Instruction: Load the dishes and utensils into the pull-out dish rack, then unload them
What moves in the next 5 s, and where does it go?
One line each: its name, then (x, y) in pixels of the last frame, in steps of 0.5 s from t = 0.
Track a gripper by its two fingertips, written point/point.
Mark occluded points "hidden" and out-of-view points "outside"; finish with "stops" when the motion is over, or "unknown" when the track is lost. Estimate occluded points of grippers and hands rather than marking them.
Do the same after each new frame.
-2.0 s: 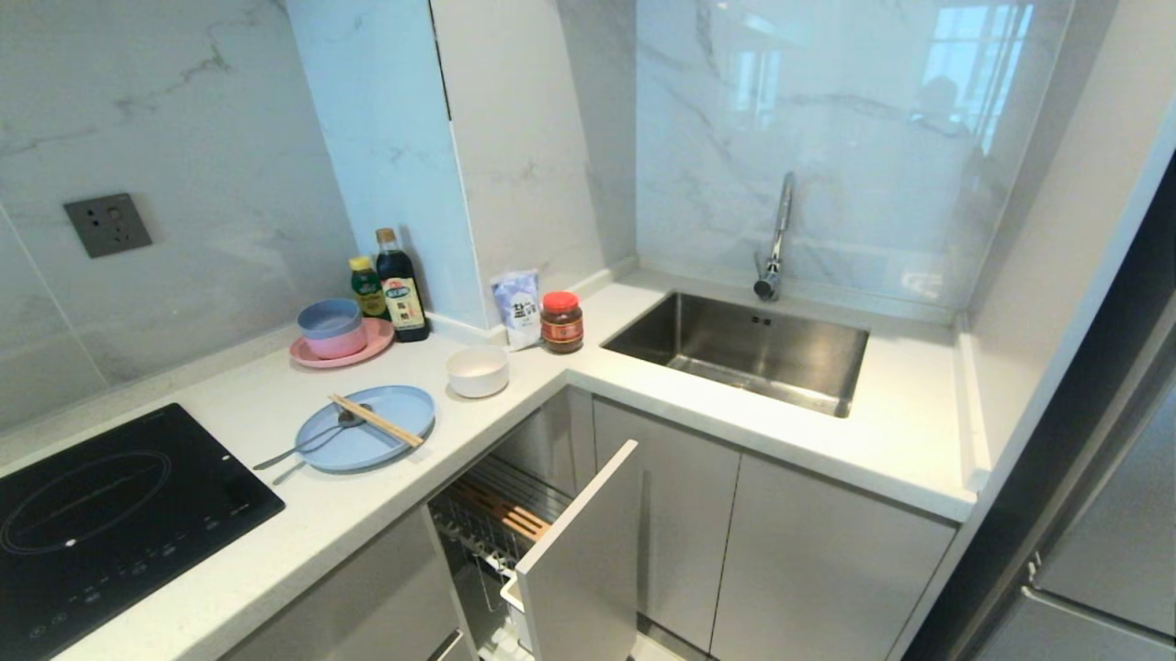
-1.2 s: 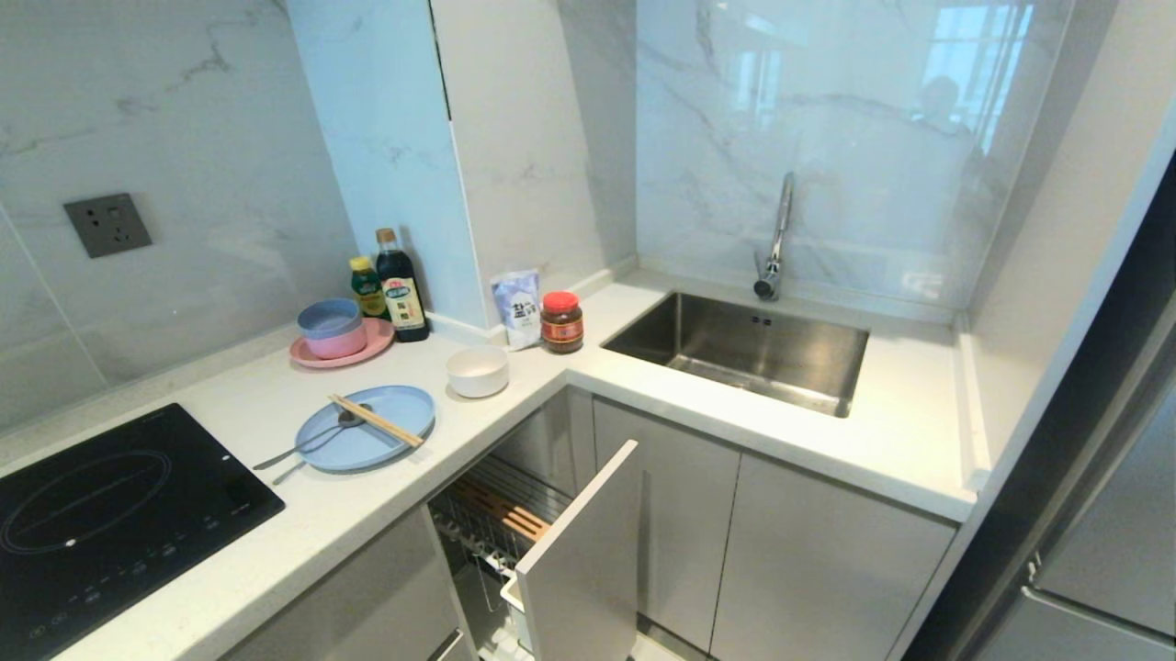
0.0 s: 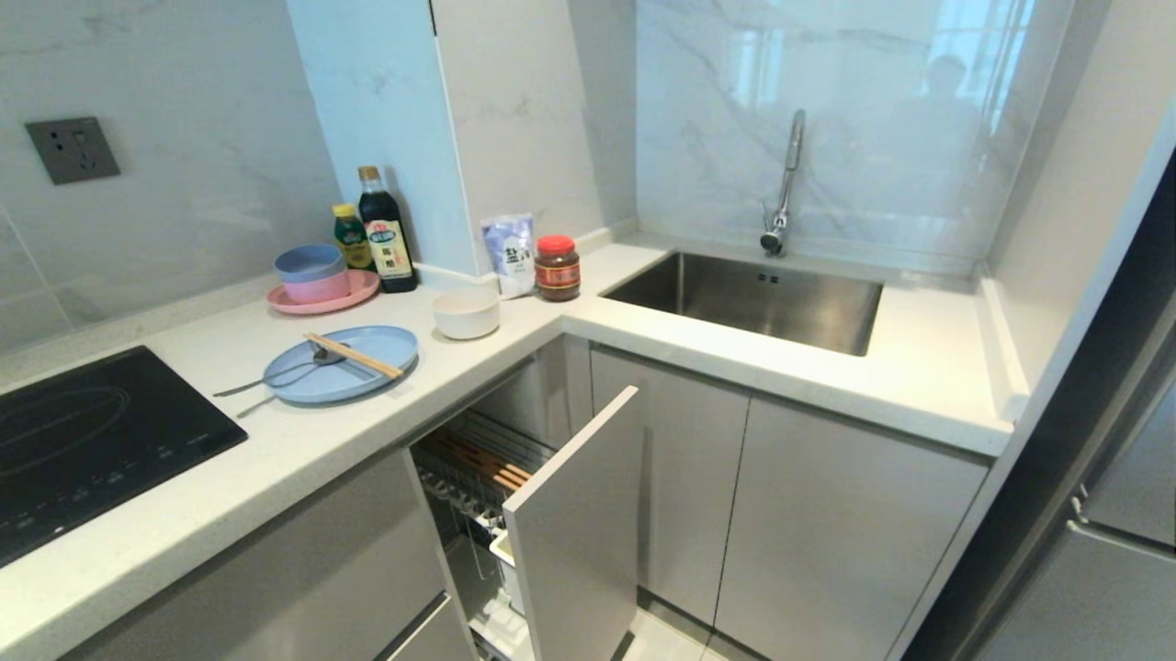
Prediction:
pull-out dish rack drawer: (540, 529) (536, 509) (536, 488) stops
pair of wooden chopsticks: (355, 356) (337, 307) (325, 258) (320, 252) (320, 252) (320, 252) (320, 252) (320, 252) (320, 252) hidden hidden
robot's left gripper: outside outside outside outside outside outside outside outside (242, 173)/(243, 173) (401, 294)/(403, 294) (440, 332)/(441, 332)

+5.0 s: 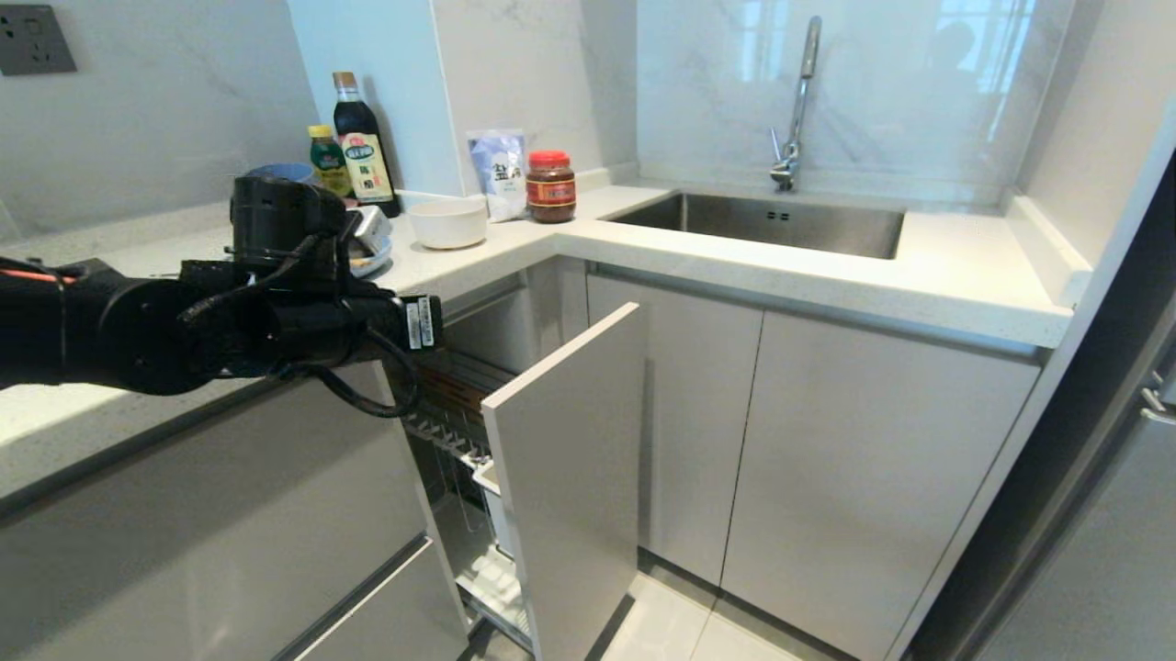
pull-out dish rack drawer: (533, 483) (533, 483) (533, 483) (535, 484) (548, 489) (566, 497) (578, 502) (587, 507) (601, 512) stops
robot's left gripper: (440, 332)/(441, 332) (465, 352)/(466, 352) (488, 369)/(489, 369) (510, 388)/(511, 388) (533, 405)/(534, 405) (565, 425)/(566, 425) (581, 436)/(582, 435) (604, 454)/(605, 453) (615, 468)/(617, 468) (612, 459)/(613, 459) (549, 364)/(550, 364)

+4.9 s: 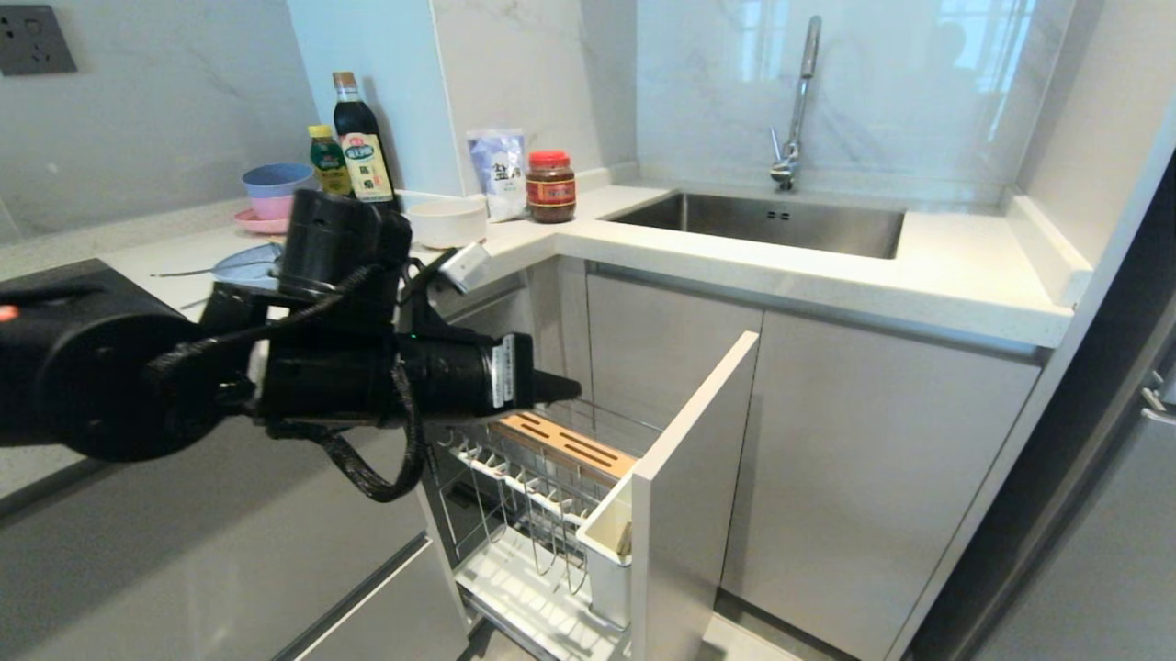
pair of wooden chopsticks: (320, 252) hidden (320, 252) (320, 252) (321, 252) (322, 252) (322, 252) (322, 252) (322, 252) (311, 244) (261, 208)
robot's left gripper: (576, 398)/(577, 398) (449, 274)/(451, 274) (186, 107)/(187, 106) outside outside outside outside outside stops

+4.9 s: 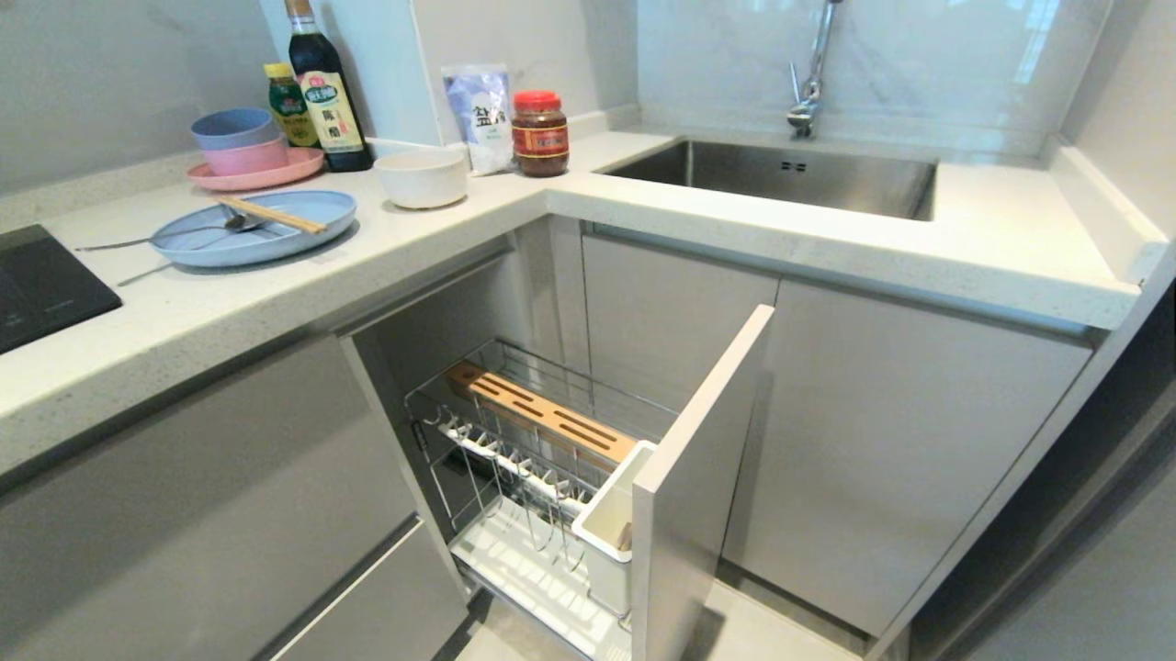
pull-out dish rack drawer: (599, 492) (597, 477) (595, 461) (597, 443) (597, 432) stops
pair of wooden chopsticks: (270, 213) (201, 173) (129, 132) hidden hidden hidden hidden hidden hidden hidden hidden

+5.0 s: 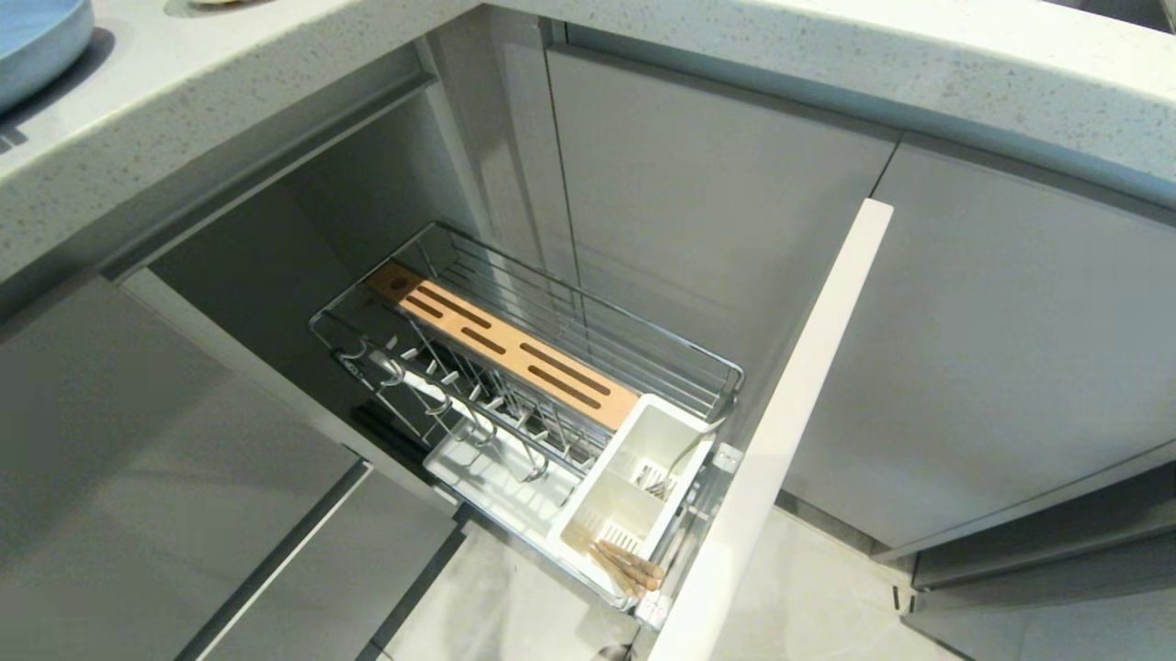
robot's left gripper: outside outside outside outside/(13, 7) outside/(26, 12) outside outside outside outside outside outside

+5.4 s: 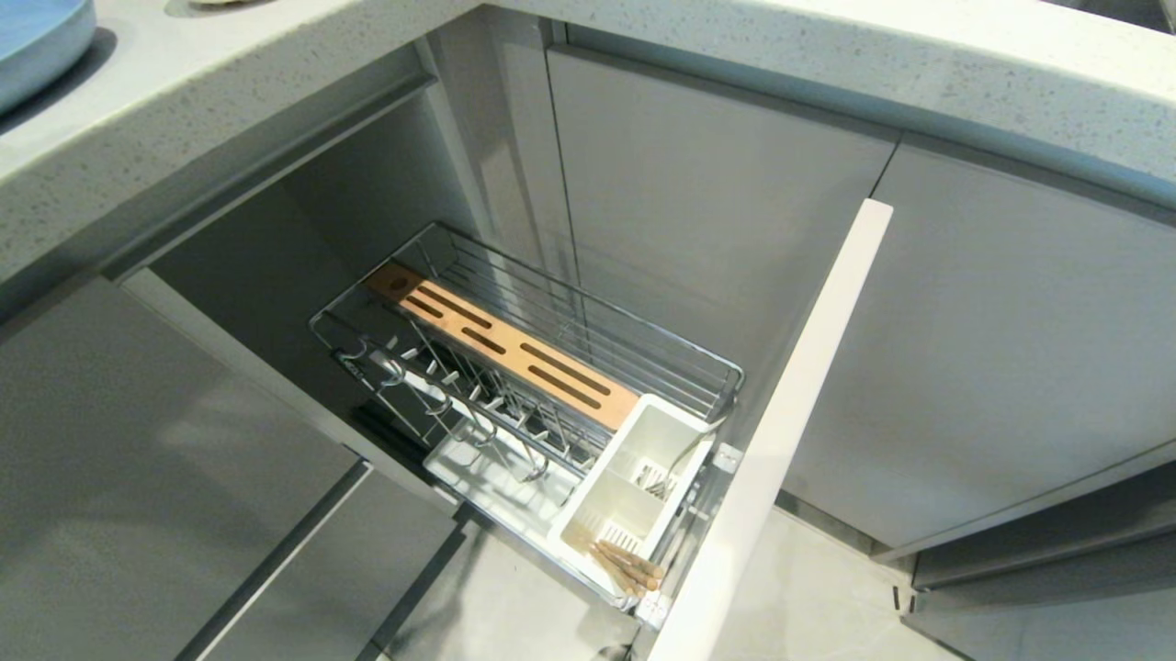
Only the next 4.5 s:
pair of wooden chopsticks: hidden hidden hidden (338, 503) (431, 560) (483, 557) (526, 551) (554, 549) (566, 545) (575, 544)
robot's left gripper: outside (141, 229)/(137, 223) (281, 424)/(282, 421) (381, 554)/(385, 554) (453, 596)/(457, 597) (494, 586)/(498, 587) (532, 577)/(536, 577) (556, 572)/(560, 573) (570, 562)/(574, 562) (578, 563)/(582, 563)

